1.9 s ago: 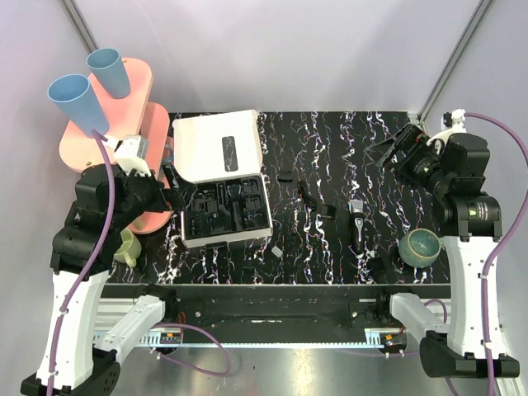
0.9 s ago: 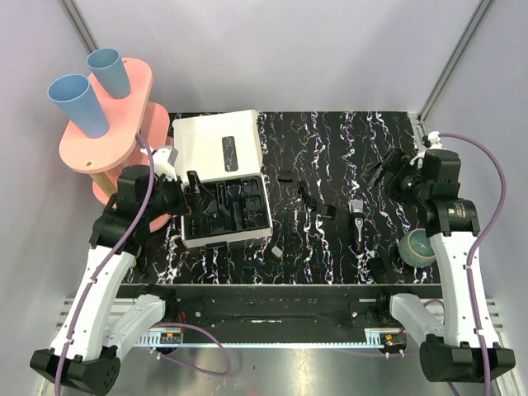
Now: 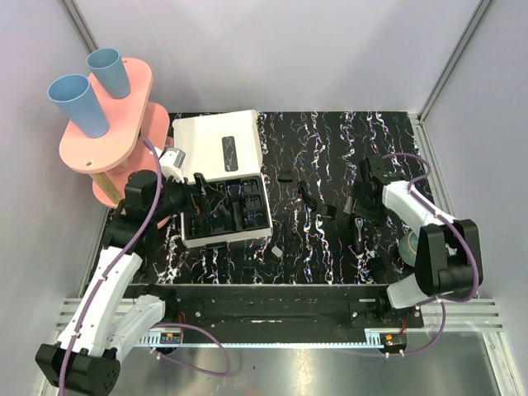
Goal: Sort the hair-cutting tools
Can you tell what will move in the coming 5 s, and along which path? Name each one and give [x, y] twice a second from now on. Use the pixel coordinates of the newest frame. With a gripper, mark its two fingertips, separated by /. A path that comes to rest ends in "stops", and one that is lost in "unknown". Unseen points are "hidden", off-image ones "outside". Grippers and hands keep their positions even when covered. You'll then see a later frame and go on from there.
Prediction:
black and silver hair clipper: [357, 226] [357, 225] [352, 221] [311, 202] [250, 190] [238, 199] [237, 204] stops
robot's left gripper: [200, 190]/[224, 193] [200, 191]/[223, 194] [199, 194]/[223, 196] [195, 193]/[220, 195] [164, 191]/[193, 186] stops
robot's right gripper: [348, 216]/[370, 225] [349, 221]/[365, 227] [350, 222]/[362, 226] [316, 191]/[328, 193] [241, 187]/[252, 186] [231, 194]/[242, 192] [230, 203]/[242, 202] [230, 206]/[242, 204] [226, 203]/[243, 201] [227, 200]/[244, 198] [261, 214]/[290, 209]

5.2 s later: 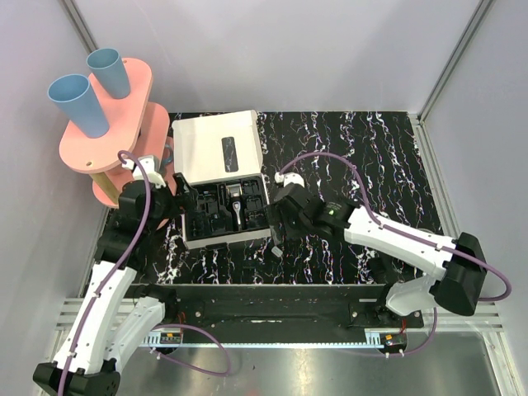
small clear oil bottle: [276, 251] [276, 251] [276, 251] [276, 251] [267, 245] [219, 218] hidden hidden hidden hidden [193, 230]
robot's left gripper: [167, 197]/[196, 191] [168, 198]/[197, 192] [167, 198]/[195, 191] [166, 198]/[195, 191] [167, 198]/[195, 191] [156, 199]/[185, 190] [151, 196]/[180, 187] stops
robot's right gripper: [272, 235]/[298, 227] [272, 255]/[287, 246] [267, 253]/[279, 245] [271, 252]/[276, 248] [260, 241]/[265, 238] [214, 212]/[219, 210] [194, 228]/[199, 227] [192, 226]/[198, 225] [190, 223]/[198, 222] [190, 223]/[201, 221] [192, 225]/[196, 224]

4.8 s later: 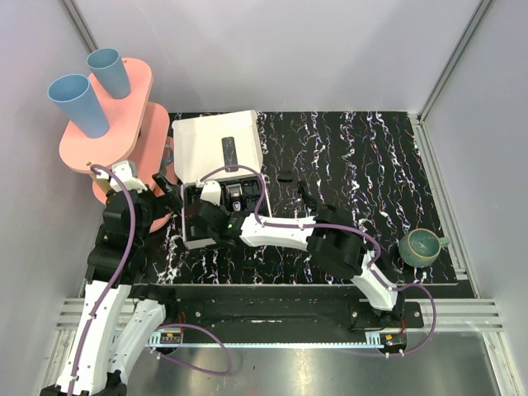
robot's left gripper: [148, 196]/[177, 186] [148, 196]/[177, 186] [148, 196]/[177, 186] [148, 196]/[177, 186] [148, 196]/[177, 186] [148, 196]/[178, 186] [148, 197]/[177, 186] [147, 197]/[176, 186] [147, 197]/[176, 186] [146, 197]/[175, 185] [160, 195]/[188, 187]
robot's right gripper: [194, 224]/[200, 223] [192, 225]/[195, 225] [193, 223]/[195, 222] [193, 222]/[195, 222] [193, 223]/[195, 223] [197, 219]/[204, 218] [191, 220]/[193, 219] [191, 226]/[194, 226] [189, 224]/[192, 223] [195, 221]/[204, 219] [271, 191]/[290, 192]

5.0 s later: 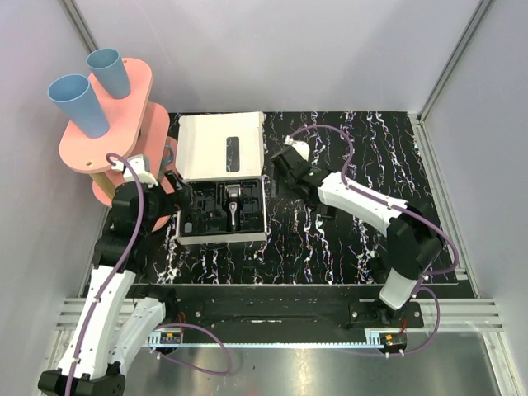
small black cylinder: [292, 242] [292, 242] [292, 242] [292, 242] [291, 237] [285, 218] hidden hidden hidden hidden hidden
robot's left gripper: [161, 195]/[189, 187] [171, 195]/[199, 189] [172, 195]/[199, 189] [171, 195]/[198, 189] [169, 194]/[196, 188] [162, 196]/[191, 188] [145, 199]/[173, 187] [132, 208]/[160, 191] stops
robot's right gripper: [275, 192]/[293, 193] [289, 225]/[306, 225] [290, 242]/[303, 241] [296, 244]/[299, 244] [297, 242]/[298, 242] [276, 214]/[277, 214] [219, 215]/[220, 215] [200, 215]/[200, 215] [197, 213]/[198, 213] [197, 218]/[198, 218] [198, 218]/[199, 218]

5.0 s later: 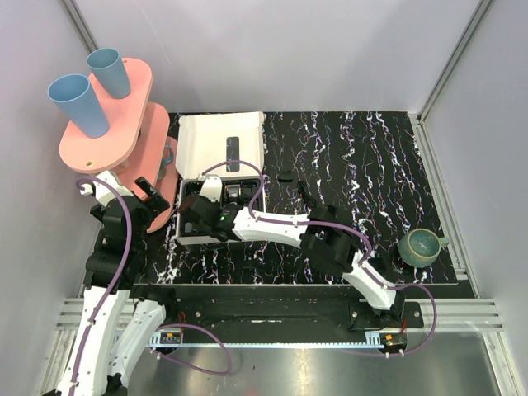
robot's left gripper: [128, 209]/[156, 191] [128, 209]/[156, 191] [128, 209]/[156, 191] [128, 209]/[156, 191] [128, 209]/[156, 191] [128, 209]/[156, 191] [127, 209]/[155, 191] [127, 209]/[155, 191] [127, 209]/[155, 191] [139, 204]/[168, 190] [151, 201]/[180, 190]
robot's right gripper: [198, 218]/[199, 218] [195, 219]/[199, 219] [195, 220]/[200, 220] [198, 219]/[198, 219] [199, 219]/[199, 219] [199, 219]/[199, 219] [199, 219]/[199, 219] [194, 214]/[194, 214] [194, 216]/[194, 216] [231, 209]/[252, 203] [254, 254]/[281, 248]

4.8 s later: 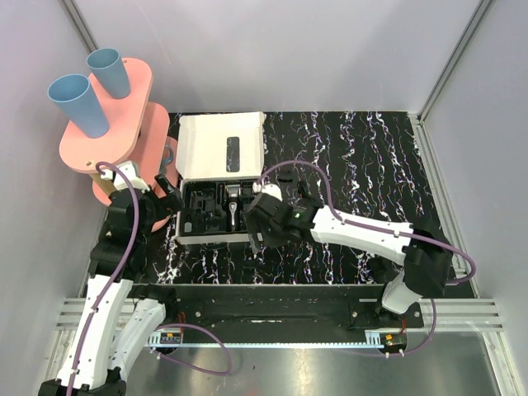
robot's left gripper: [149, 201]/[178, 190] [154, 202]/[183, 191] [152, 201]/[181, 191] [151, 201]/[180, 190] [151, 201]/[180, 191] [140, 204]/[169, 191] [130, 210]/[158, 193] [123, 214]/[150, 195] [120, 215]/[147, 194] stops
robot's right gripper: [253, 246]/[279, 239] [244, 264]/[271, 258] [237, 263]/[262, 260] [243, 263]/[258, 262] [246, 257]/[261, 256] [225, 222]/[242, 221] [201, 208]/[217, 206] [200, 207]/[215, 205] [205, 212]/[220, 210] [205, 216]/[220, 214] [201, 217]/[224, 215]

